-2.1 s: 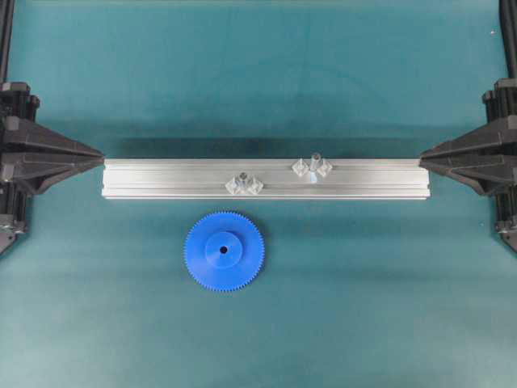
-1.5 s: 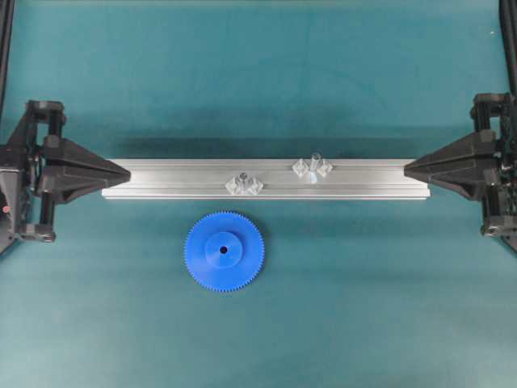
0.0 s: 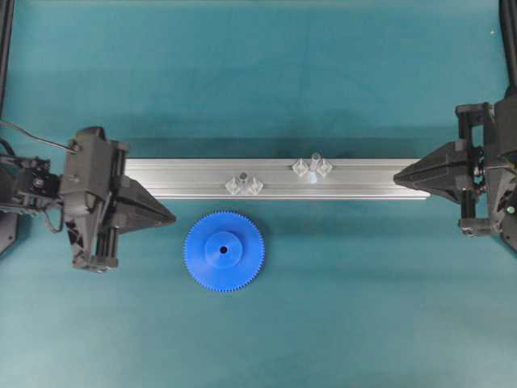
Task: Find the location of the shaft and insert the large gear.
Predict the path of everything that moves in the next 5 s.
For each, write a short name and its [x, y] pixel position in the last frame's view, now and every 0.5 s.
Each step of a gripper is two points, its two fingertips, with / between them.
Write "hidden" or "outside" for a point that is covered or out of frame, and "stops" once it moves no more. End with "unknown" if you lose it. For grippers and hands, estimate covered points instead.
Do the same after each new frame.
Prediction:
robot's left gripper: [172, 221]/[171, 225] [193, 232]/[193, 237] [207, 242]/[207, 246] [220, 246]/[220, 250] [224, 247]/[223, 251] [225, 248]/[224, 252] [225, 248]/[225, 252] [230, 227]/[225, 276] stops

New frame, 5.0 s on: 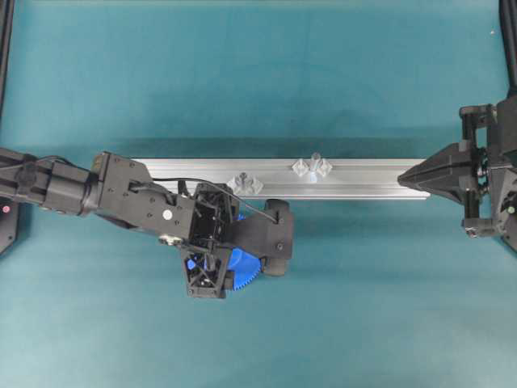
large blue gear: [224, 251] [224, 251] [224, 251] [224, 251] [224, 251] [224, 251] [224, 251] [224, 251] [230, 250] [242, 239] [263, 213]
robot's left gripper: [233, 228]/[228, 279] [236, 229]/[231, 280] [231, 228]/[226, 279] [229, 227]/[224, 278] [233, 228]/[227, 279] [233, 228]/[228, 279] [229, 228]/[225, 278] [228, 233]/[223, 273] [232, 232]/[227, 272] [247, 226]/[240, 269] [270, 191]/[261, 236]

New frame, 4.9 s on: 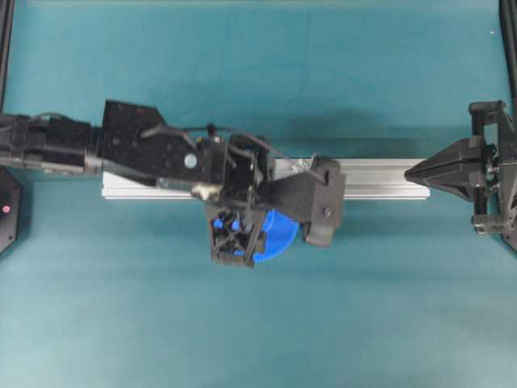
large blue gear: [257, 219] [286, 191] [307, 173] [311, 165] [315, 157] stops
robot's left gripper: [264, 195]/[256, 239] [293, 163]/[285, 208] [318, 150]/[310, 193] [328, 145]/[319, 188] [330, 141]/[322, 182] [330, 132]/[323, 173] [324, 131]/[318, 172] [321, 131]/[314, 172] [329, 130]/[321, 170] stops
robot's right gripper: [411, 170]/[411, 168] [416, 167]/[416, 166] [420, 167]/[420, 166] [426, 166]/[426, 164] stops

